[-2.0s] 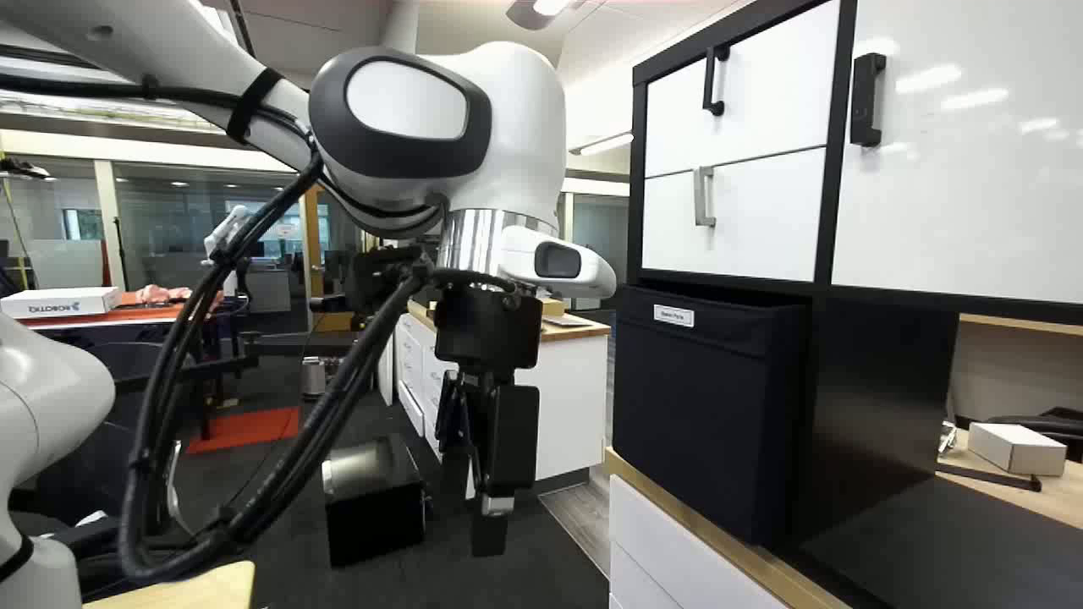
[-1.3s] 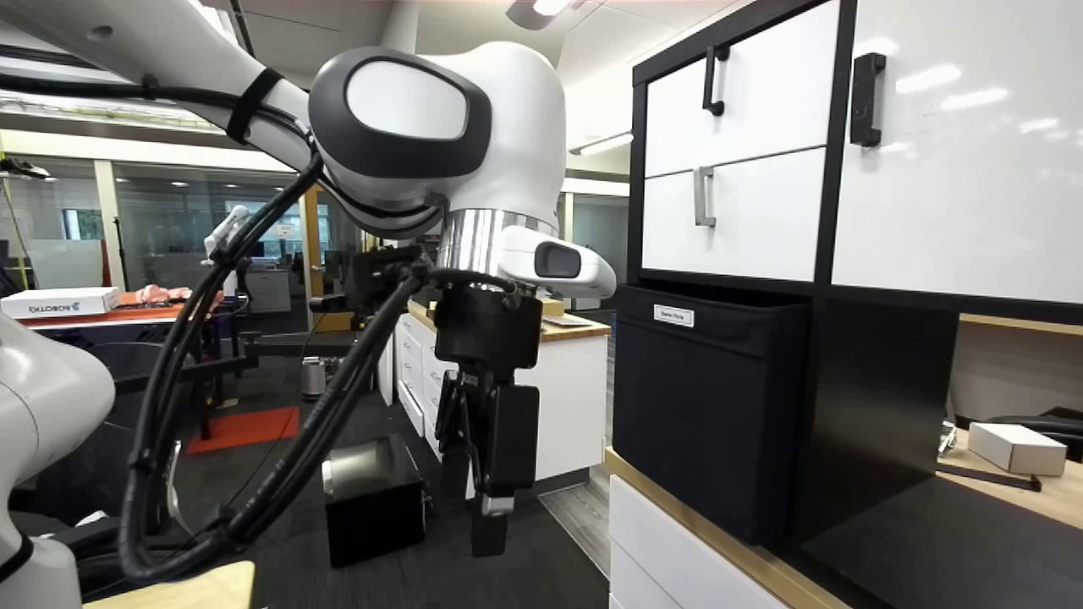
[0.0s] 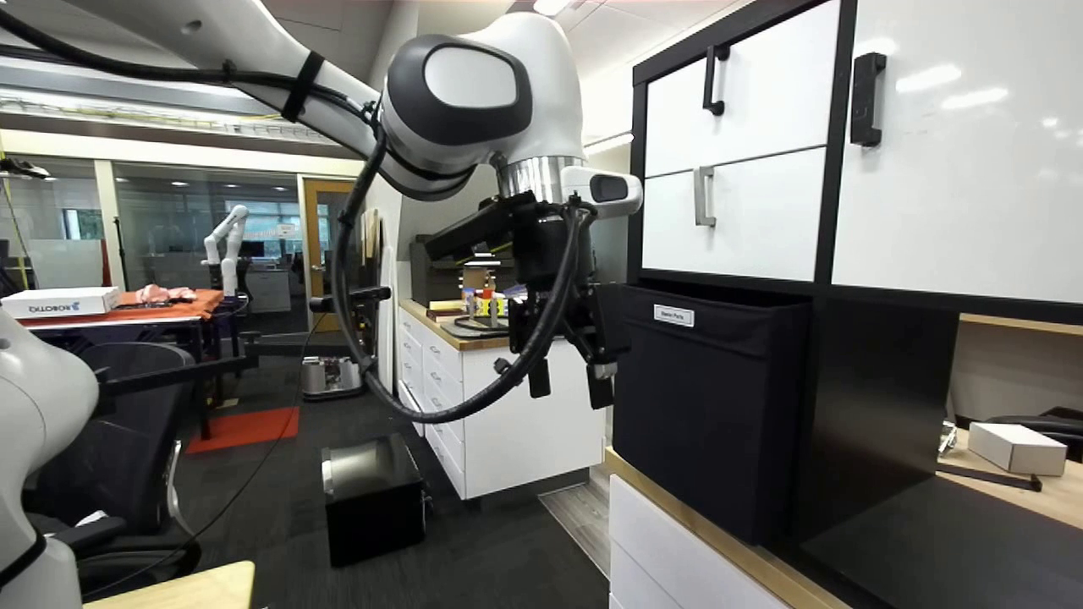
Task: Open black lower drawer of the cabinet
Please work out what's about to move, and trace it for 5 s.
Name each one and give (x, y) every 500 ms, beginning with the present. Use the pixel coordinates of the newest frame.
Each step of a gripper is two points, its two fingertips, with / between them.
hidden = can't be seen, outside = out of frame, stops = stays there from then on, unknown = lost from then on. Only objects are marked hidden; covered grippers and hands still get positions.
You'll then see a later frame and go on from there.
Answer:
gripper: (600, 407)/(543, 398) (655, 368)/(590, 368) (690, 326)/(621, 338) (695, 294)/(631, 315) (700, 288)/(640, 313) (722, 303)/(664, 329) (722, 316)/(676, 338) (729, 305)/(687, 325) (723, 284)/(661, 307) (720, 285)/(659, 306) (731, 316)/(671, 338)

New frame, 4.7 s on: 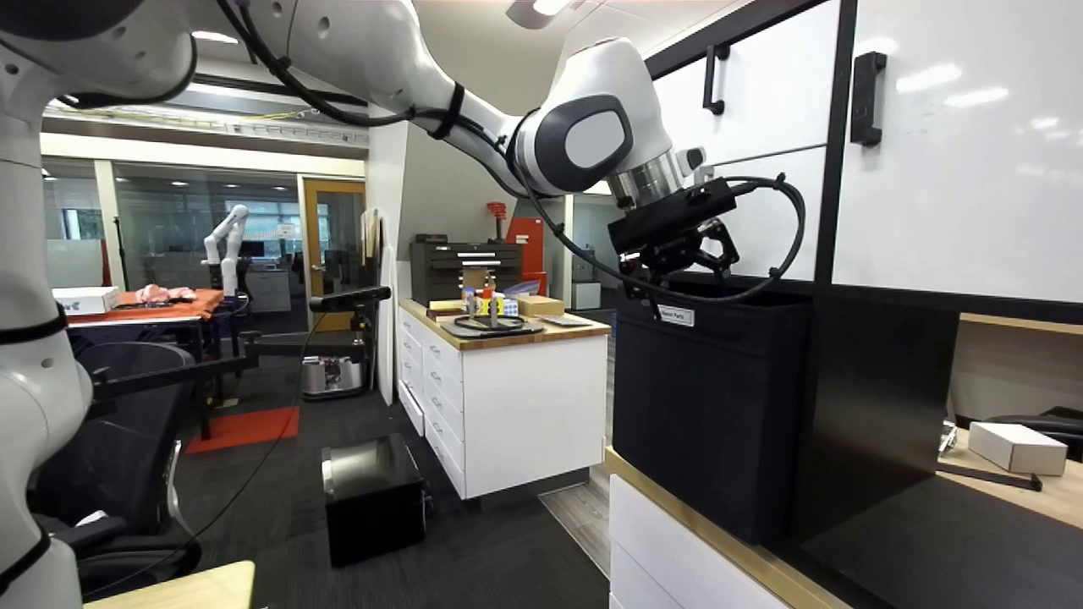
black fabric drawer: (707, 409) (707, 409) (707, 409) (707, 409) (706, 411) (703, 415) (698, 419) (694, 423) stops
gripper: (723, 297)/(663, 318) (732, 326)/(679, 346) (731, 328)/(705, 338) (721, 334)/(708, 339) (713, 335)/(701, 340) (697, 342)/(685, 347) (684, 347)/(671, 352) (674, 350)/(661, 355) (665, 352)/(652, 358) stops

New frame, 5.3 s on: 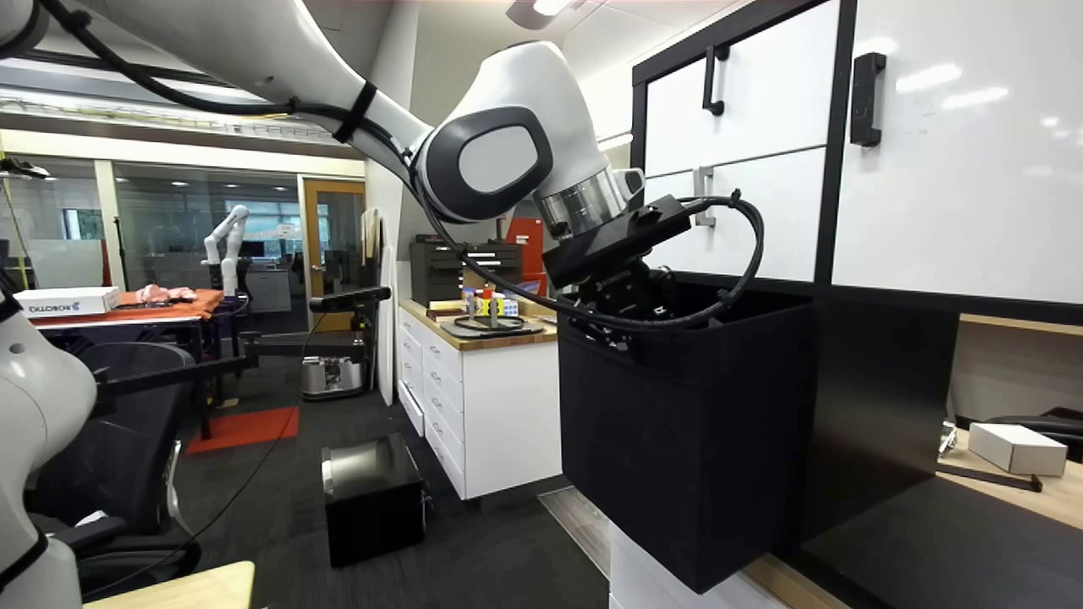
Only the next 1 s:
gripper: (652, 356)/(640, 362) (644, 360)/(631, 365) (654, 358)/(615, 375)

